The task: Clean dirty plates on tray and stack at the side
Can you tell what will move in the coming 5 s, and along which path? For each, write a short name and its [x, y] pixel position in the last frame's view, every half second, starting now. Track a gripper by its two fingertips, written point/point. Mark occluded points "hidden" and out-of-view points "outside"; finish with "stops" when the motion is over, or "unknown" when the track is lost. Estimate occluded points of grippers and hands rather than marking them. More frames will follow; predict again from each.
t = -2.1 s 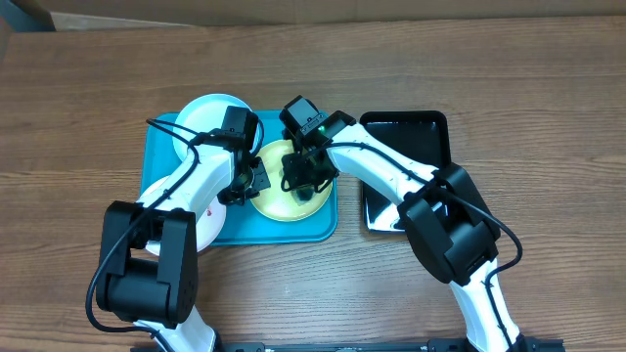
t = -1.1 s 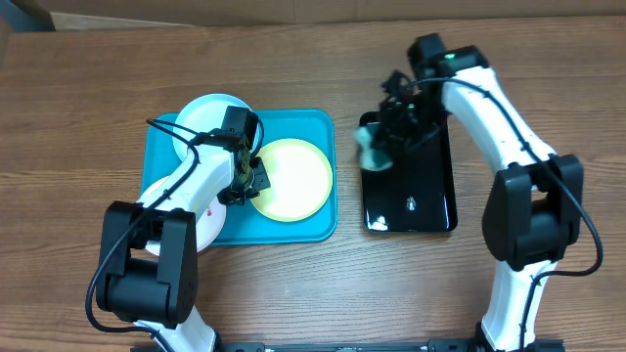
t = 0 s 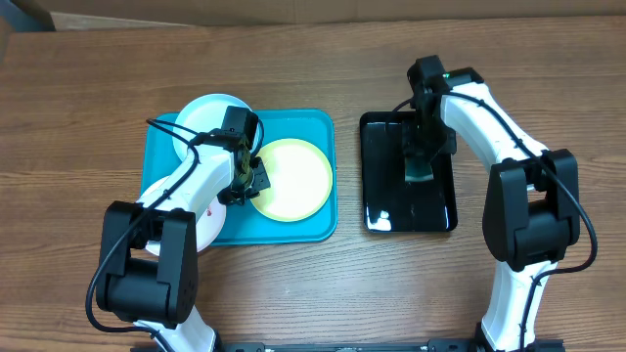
yellow plate: [291, 180] [291, 180] [291, 180] [291, 180] [288, 179] [283, 175] [279, 166] [279, 132] [327, 121] [384, 125] [410, 119]
robot's left gripper: [249, 193]/[250, 193] [249, 193]/[250, 193] [248, 193]/[250, 193] [249, 193]/[249, 193] [248, 191]/[248, 191] [235, 183]/[235, 183] [237, 172]/[237, 172] [233, 141]/[233, 141] [278, 120]/[278, 120] [337, 120]/[337, 120] [372, 110]/[373, 110]
robot's right gripper: [411, 155]/[425, 155] [402, 152]/[436, 153] [402, 148]/[419, 150] [380, 156]/[394, 157] [445, 114]/[471, 122] [485, 106]/[528, 128] [485, 105]/[530, 128] [494, 96]/[538, 120] [558, 96]/[597, 129] stops

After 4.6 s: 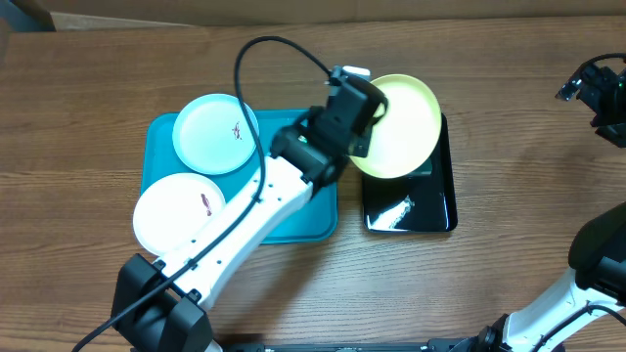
yellow plate: [395, 126] [414, 118] [432, 110] [430, 101] [420, 98] [358, 103] [138, 98] [84, 149] [85, 161] [95, 156] [101, 157]
robot's left gripper: [345, 117]/[346, 117] [381, 109]/[381, 109] [406, 95]/[406, 95] [406, 90]/[406, 90] [386, 98]/[386, 98] [311, 82]/[312, 82] [91, 135]/[92, 135] [58, 194]/[58, 194] [53, 197]/[53, 197] [72, 185]/[73, 185] [72, 187]/[72, 187]

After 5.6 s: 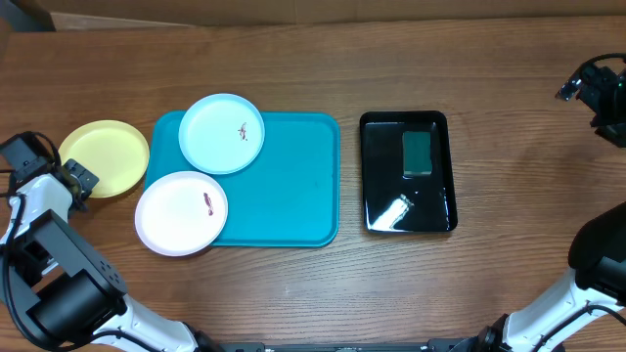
yellow plate: [104, 158] [107, 162] [110, 165] stops
light blue plate: [221, 134] [226, 134] [230, 135] stops
robot's left gripper: [79, 190]/[79, 190] [87, 193]/[88, 193] [85, 199]/[85, 198] [72, 211]/[90, 188] [74, 169]/[106, 132] [110, 163]/[142, 129] stops
robot's right gripper: [558, 96]/[598, 129] [558, 96]/[598, 129] [558, 96]/[598, 129] [558, 96]/[598, 129] [558, 96]/[598, 129] [560, 81]/[597, 113] [451, 120]/[476, 133] [340, 215]/[362, 211] [309, 258]/[320, 242] [302, 257]/[310, 236] [295, 263]/[302, 243]

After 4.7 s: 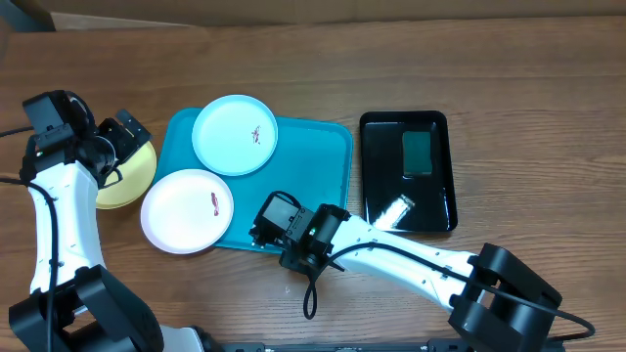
pale pink plate: [187, 211] [187, 211] [187, 209] [188, 207] [189, 205] [196, 206] [201, 210] [205, 212] stops
teal tray: [251, 183] [251, 183] [253, 182] [254, 182] [256, 181] [260, 179] [263, 179] stops
robot's right gripper: [297, 259]/[304, 237] [296, 263]/[301, 247] [298, 260]/[300, 253] [302, 259]/[303, 255] [305, 257]/[305, 256] [313, 253]/[313, 253] [321, 250]/[321, 250] [328, 245]/[328, 245] [334, 246]/[334, 240] [311, 250]/[311, 237] [305, 196]/[320, 181]

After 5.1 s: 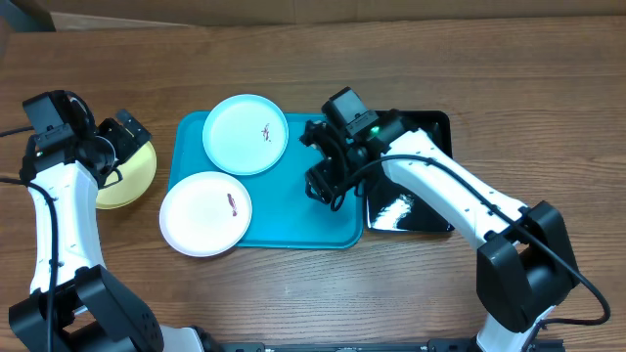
robot's right gripper: [309, 195]/[329, 181] [299, 258]/[308, 240] [306, 255]/[309, 247] [311, 262]/[315, 249] [310, 260]/[313, 249] [310, 257]/[313, 247] [312, 256]/[315, 246] [312, 254]/[314, 246] stops

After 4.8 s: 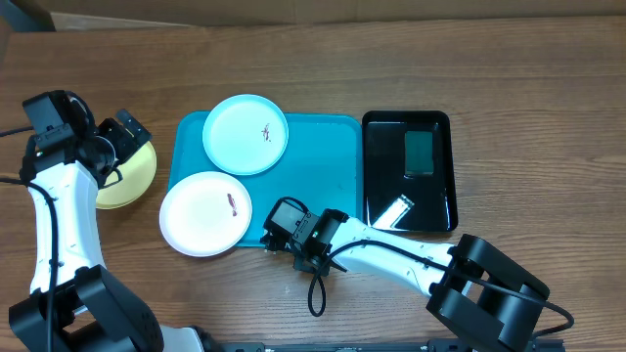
light blue plate: [246, 135] [246, 135] [246, 135] [246, 135] [246, 133] [246, 133] [246, 133] [246, 133] [245, 133] [245, 133] [248, 148]
pale pink plate: [205, 214] [205, 214] [205, 214] [206, 214] [206, 212] [206, 212] [206, 212] [206, 212] [206, 212] [206, 212] [203, 239]
robot's right gripper: [313, 250]/[314, 245] [314, 251]/[316, 244] [316, 249]/[317, 245] [317, 248]/[317, 244] [318, 246]/[319, 240] [309, 259]/[313, 239] [296, 133]/[324, 124] [282, 134]/[305, 131] [274, 133]/[291, 129] [281, 136]/[293, 134] [289, 137]/[289, 137]

